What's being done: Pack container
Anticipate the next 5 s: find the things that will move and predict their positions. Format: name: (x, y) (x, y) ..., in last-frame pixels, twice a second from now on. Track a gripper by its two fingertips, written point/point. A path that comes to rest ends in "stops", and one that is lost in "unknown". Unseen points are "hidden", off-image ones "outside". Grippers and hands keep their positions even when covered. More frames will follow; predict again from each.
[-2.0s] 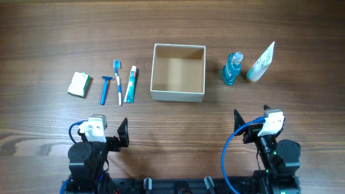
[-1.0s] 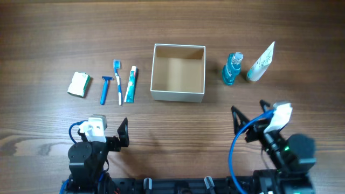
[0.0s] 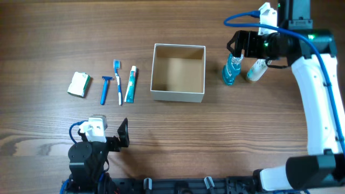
blue mouthwash bottle: (232, 68) (232, 68) (232, 68) (232, 68) (232, 68) (232, 68) (222, 59) (213, 60) (205, 63) (202, 65) (202, 65)
robot's right gripper: (229, 46)/(255, 49) (225, 59)/(247, 60) (229, 65)/(247, 65) (230, 65)/(244, 65) (228, 66)/(241, 66) (230, 68)/(238, 68) (223, 60)/(233, 59) (193, 57)/(203, 58) (195, 64)/(204, 65) (193, 61)/(209, 63) (205, 54)/(225, 55)

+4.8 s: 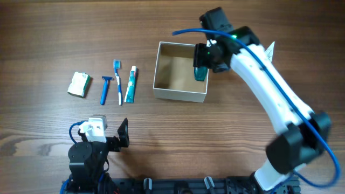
white lotion tube: (261, 63) (261, 63) (261, 63) (261, 63) (262, 59) (227, 65) (200, 72) stops
robot's right gripper: (197, 60)/(215, 62) (240, 42)/(269, 49) (265, 50)/(283, 57) (267, 61)/(267, 61) (271, 55)/(272, 56) (230, 73)/(231, 73) (199, 68)/(200, 68) (199, 73)/(200, 73) (205, 70)/(206, 70) (199, 70)/(209, 71) (195, 68)/(215, 69)

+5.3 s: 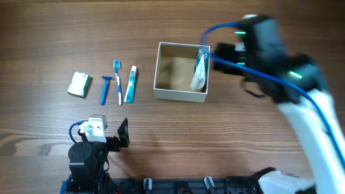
green and white soap pack: (79, 85) (79, 85) (79, 85) (79, 85) hidden (79, 85) (79, 85) (79, 85) (83, 75) (86, 65) (105, 55)
robot's left gripper: (99, 118)/(126, 120) (99, 117)/(126, 119) (100, 111)/(126, 113) (87, 89)/(117, 86) (63, 80)/(94, 72) (53, 81)/(81, 75) (61, 81)/(84, 77) (68, 85)/(90, 82) (79, 85)/(94, 83) (81, 87)/(91, 84) (102, 53)/(115, 53)
robot's right gripper: (221, 51)/(250, 57) (277, 41)/(305, 60) (271, 42)/(298, 60) stops

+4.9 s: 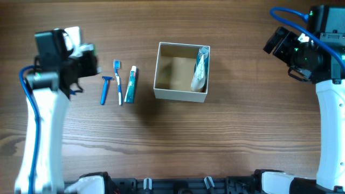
green and white soap pack: (88, 57) (170, 49) (177, 61) (180, 65) (182, 67) stops
blue razor: (105, 90) hidden (105, 90) hidden hidden (105, 90) (105, 90) (107, 93) hidden (170, 60) (176, 76)
robot's left gripper: (85, 60)/(98, 59) (164, 48)/(176, 52) (170, 61)/(182, 63) (168, 60)/(185, 62) (120, 61)/(144, 60) (91, 88)/(111, 83) (100, 93)/(112, 91) (107, 92)/(108, 92) (118, 74)/(118, 74) (176, 59)/(177, 59) (169, 66)/(185, 67)

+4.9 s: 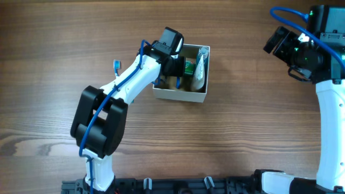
blue razor: (178, 75) (167, 78) stops
blue and white toothbrush: (118, 82) (118, 82) (118, 82) (118, 82) (113, 84) (126, 57) (143, 63) (160, 68) (177, 74) stops
robot's left gripper: (174, 68)/(184, 69) (125, 54)/(144, 52) (112, 82)/(125, 78) (117, 83)/(125, 80) (113, 84)/(113, 84) (129, 57)/(130, 57) (174, 58)/(175, 58) (170, 63)/(180, 65) (114, 60)/(132, 58) (124, 86)/(138, 85) (131, 85)/(134, 85)

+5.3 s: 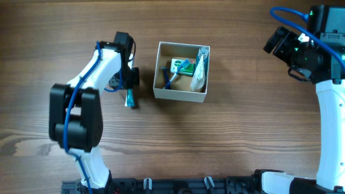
teal toothpaste tube: (130, 88) (156, 70) (172, 65) (179, 76) stops
robot's left gripper: (130, 87)/(131, 87) (152, 51)/(155, 52) (171, 63)/(178, 64) (141, 58)/(159, 60) (53, 79)/(87, 67) (50, 80)/(84, 67) stops
robot's right gripper: (269, 42)/(296, 60) (269, 42)/(296, 60) (269, 42)/(296, 60) (269, 42)/(296, 60) (269, 42)/(296, 60) (270, 42)/(297, 60) (296, 43)/(329, 58) (263, 94)/(291, 103) (261, 101)/(288, 109) (257, 104)/(283, 111) (257, 104)/(283, 111)

